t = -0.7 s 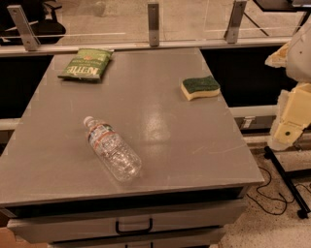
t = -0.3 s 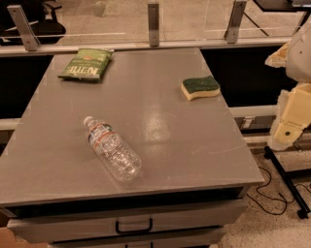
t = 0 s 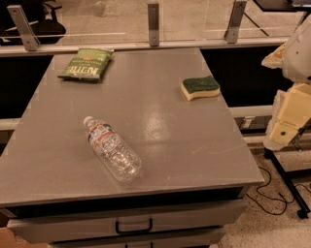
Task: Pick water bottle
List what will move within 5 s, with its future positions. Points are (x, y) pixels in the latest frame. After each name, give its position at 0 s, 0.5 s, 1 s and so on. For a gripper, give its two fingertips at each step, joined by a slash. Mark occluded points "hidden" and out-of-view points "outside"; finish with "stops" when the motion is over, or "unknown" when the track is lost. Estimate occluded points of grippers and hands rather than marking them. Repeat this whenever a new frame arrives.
clear plastic water bottle: (113, 149) (113, 149) (113, 149) (113, 149) (113, 149) (113, 149) (113, 149) (113, 149) (114, 149) (128, 135) (134, 122)
robot gripper: (271, 146)/(263, 63) (207, 145)/(208, 69) (169, 141)/(182, 73) (144, 137)/(169, 77) (119, 132)/(156, 81) (104, 132)/(149, 88) (90, 133)/(142, 94) (82, 135)/(136, 102) (86, 142)/(131, 111) (103, 135)/(127, 115) (110, 119)/(131, 101)

